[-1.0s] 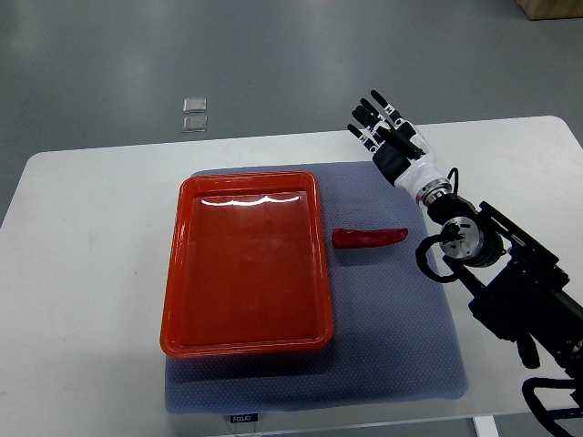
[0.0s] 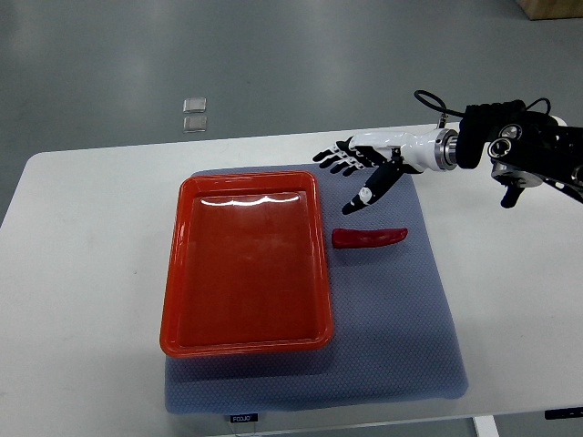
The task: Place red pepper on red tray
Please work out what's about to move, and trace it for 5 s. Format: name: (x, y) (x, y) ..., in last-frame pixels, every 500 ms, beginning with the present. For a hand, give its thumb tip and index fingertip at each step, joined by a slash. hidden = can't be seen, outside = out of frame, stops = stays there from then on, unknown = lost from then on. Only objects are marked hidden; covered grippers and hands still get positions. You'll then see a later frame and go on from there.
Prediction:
red pepper: (368, 238) (368, 238) (368, 238) (369, 233) (371, 226) (357, 225) (321, 231) (284, 237) (266, 247) (270, 252) (270, 252)
black and white robot hand: (344, 211)/(314, 159) (362, 246)/(325, 199) (376, 262)/(338, 221) (379, 255)/(347, 222) (375, 241)/(352, 216) (359, 234)/(341, 215) (322, 240)/(304, 222) (286, 246)/(268, 228) (266, 253)/(242, 229) (253, 216)/(229, 183) (354, 132)/(346, 97)

